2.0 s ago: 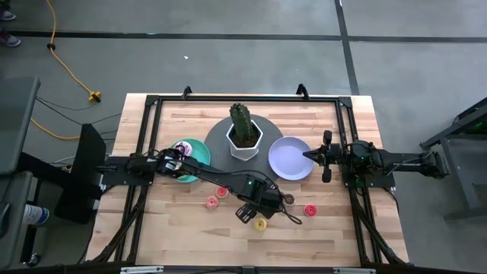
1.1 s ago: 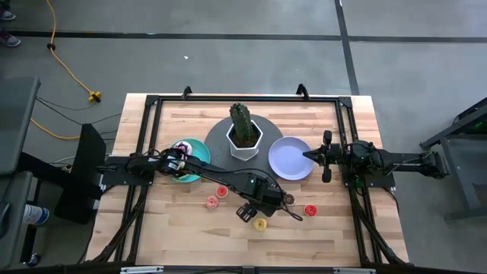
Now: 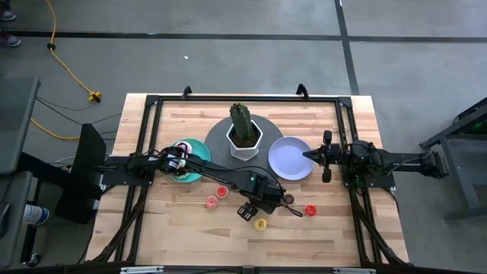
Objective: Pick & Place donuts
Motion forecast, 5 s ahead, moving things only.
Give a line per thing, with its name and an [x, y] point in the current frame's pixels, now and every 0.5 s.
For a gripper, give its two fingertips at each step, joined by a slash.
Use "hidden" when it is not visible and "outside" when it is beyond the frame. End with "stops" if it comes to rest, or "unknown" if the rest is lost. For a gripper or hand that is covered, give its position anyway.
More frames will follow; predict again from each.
robot's left gripper: [266, 197]/[257, 208] [263, 200]/[259, 207] [265, 196]/[262, 203] [258, 197]/[258, 205] [248, 191]/[249, 198] [244, 197]/[245, 205] [227, 191]/[229, 198] [215, 180]/[218, 186] [207, 172]/[211, 178] [204, 160]/[208, 166] [201, 157]/[206, 165]

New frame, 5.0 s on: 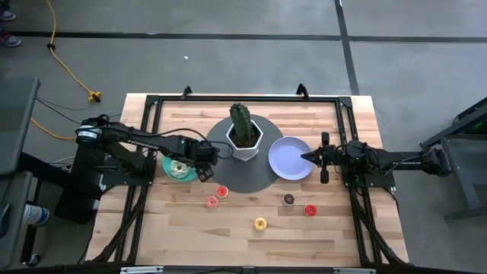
robot's left gripper: [201, 157]/[206, 165] [200, 157]/[206, 165] [202, 160]/[205, 166] [201, 160]/[202, 162] [195, 155]/[197, 158] [194, 157]/[196, 159] [193, 155]/[197, 163] [195, 152]/[201, 164] [214, 152]/[218, 167] [238, 187]/[239, 204] [244, 193]/[245, 209]

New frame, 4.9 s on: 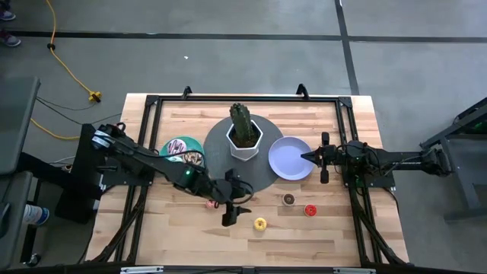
robot's left gripper: [251, 193]/[251, 210] [220, 196]/[225, 210] [208, 195]/[215, 208] [210, 194]/[216, 210] [210, 196]/[218, 214] [206, 196]/[214, 213] [206, 195]/[211, 213] [209, 194]/[215, 212] [210, 195]/[215, 212] stops

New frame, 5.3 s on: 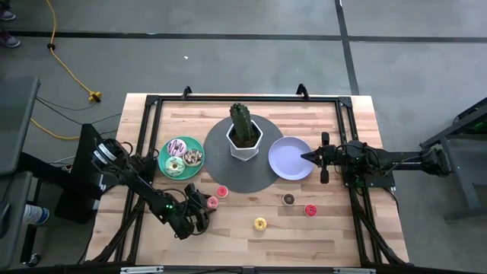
small pink donut: [212, 202] [212, 202] [212, 203] [216, 210] [241, 209] [272, 197] [283, 178] [281, 161] stops
robot's left gripper: [211, 199]/[215, 211] [211, 198]/[215, 210] [211, 199]/[215, 209] [215, 205]/[218, 215] [238, 207]/[239, 218] [272, 193]/[273, 204] [282, 173]/[287, 182] [277, 155]/[284, 162] stops

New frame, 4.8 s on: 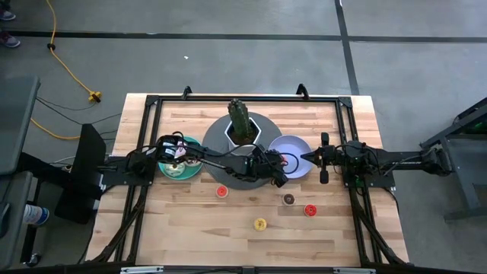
robot's left gripper: [278, 155]/[284, 163] [279, 156]/[284, 164] [278, 155]/[285, 165] [279, 158]/[286, 168] [285, 169]/[290, 182] [255, 177]/[256, 181] [227, 169]/[227, 170] [207, 170]/[207, 170] [207, 162]/[207, 162] [196, 159]/[196, 159] [187, 160]/[187, 160]

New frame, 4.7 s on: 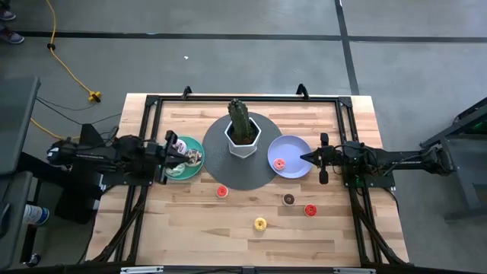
robot's right gripper: [300, 157]/[300, 157] [300, 157]/[300, 157] [300, 157]/[300, 157] [300, 157]/[300, 157] [300, 157]/[300, 157] [300, 157]/[300, 157] [300, 157]/[300, 157] [300, 157]/[300, 157] [301, 153]/[301, 153] [303, 169]/[303, 169] [316, 194]/[316, 194]

